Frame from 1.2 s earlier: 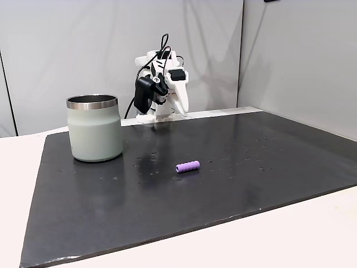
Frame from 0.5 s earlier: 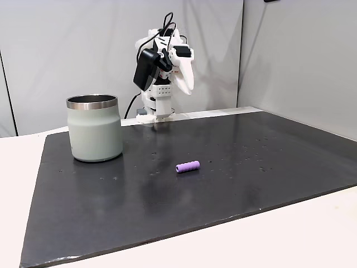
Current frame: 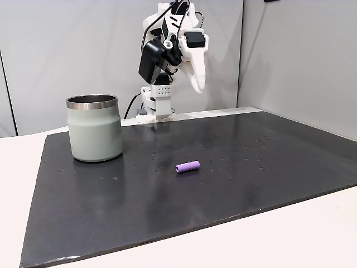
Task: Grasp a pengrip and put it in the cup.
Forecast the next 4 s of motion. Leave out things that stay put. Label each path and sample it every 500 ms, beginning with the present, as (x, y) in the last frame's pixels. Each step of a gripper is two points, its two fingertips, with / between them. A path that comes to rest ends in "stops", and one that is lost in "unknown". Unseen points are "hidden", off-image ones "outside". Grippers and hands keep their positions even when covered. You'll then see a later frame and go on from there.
purple ribbed pen grip: (187, 166) (187, 166) (187, 166) (187, 165) (187, 162) (173, 115) (160, 67) (111, 56) (94, 79)
white robot gripper: (202, 90)/(200, 93) (201, 114)/(198, 115) (201, 139)/(195, 136) (196, 157)/(191, 153) (186, 166)/(185, 162) (171, 117)/(172, 116) (157, 68)/(158, 70) (107, 57)/(112, 58) (89, 82)/(96, 80)

